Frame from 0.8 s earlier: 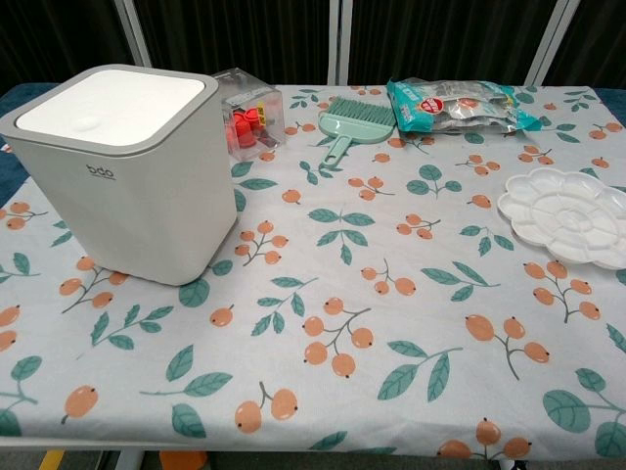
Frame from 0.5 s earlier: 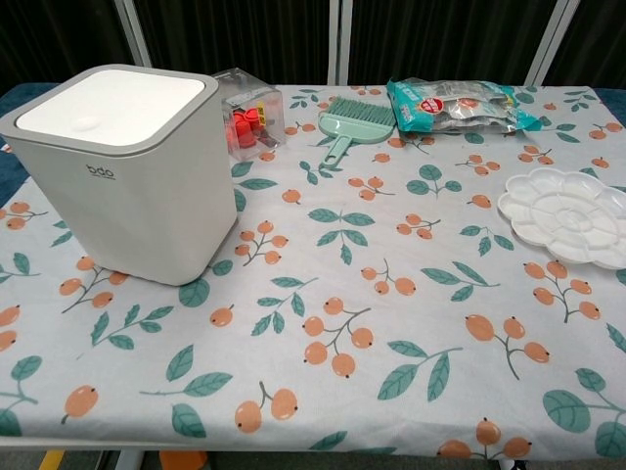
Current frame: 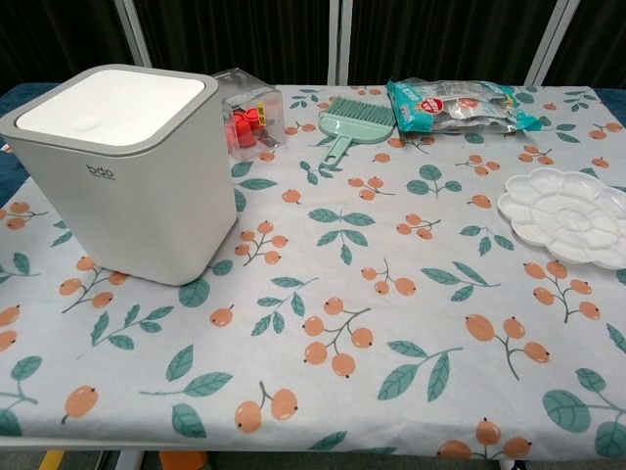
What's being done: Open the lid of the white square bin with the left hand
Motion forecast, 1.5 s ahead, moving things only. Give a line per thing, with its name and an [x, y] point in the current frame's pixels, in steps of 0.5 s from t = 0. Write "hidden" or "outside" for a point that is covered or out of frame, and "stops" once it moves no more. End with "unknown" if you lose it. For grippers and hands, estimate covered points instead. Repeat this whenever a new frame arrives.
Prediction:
white square bin with hinged lid: [131, 168] [136, 167] [139, 162] [135, 149]

